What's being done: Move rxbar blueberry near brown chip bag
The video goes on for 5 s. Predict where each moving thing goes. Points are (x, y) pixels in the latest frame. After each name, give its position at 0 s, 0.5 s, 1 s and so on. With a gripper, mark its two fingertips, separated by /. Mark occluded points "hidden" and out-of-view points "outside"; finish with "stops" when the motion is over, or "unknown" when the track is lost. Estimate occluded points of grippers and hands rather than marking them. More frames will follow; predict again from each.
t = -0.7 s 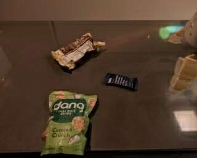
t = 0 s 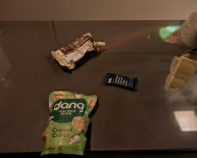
dark blue RXBAR snack bar: (121, 81) (121, 81) (121, 81) (121, 81) (121, 81) (121, 81) (121, 81) (121, 80) (120, 78) (119, 73) (113, 65)
robot gripper: (166, 89)/(165, 41) (156, 90)/(155, 45) (147, 92)/(147, 50) (139, 93)/(139, 54) (131, 95)/(131, 58) (128, 96)/(128, 61) (124, 96)/(124, 67) (123, 91)/(123, 69) (122, 85)/(122, 71) (120, 79)/(119, 69) (114, 70)/(114, 61)

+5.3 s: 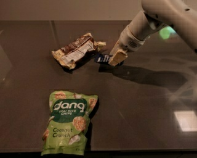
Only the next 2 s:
dark blue RXBAR snack bar: (109, 60) (106, 58) (104, 58) (103, 60) (102, 61)
robot gripper: (110, 65)/(110, 56) (106, 63)/(106, 54) (104, 63)/(104, 55) (103, 65)/(103, 54) (102, 70)/(103, 49)

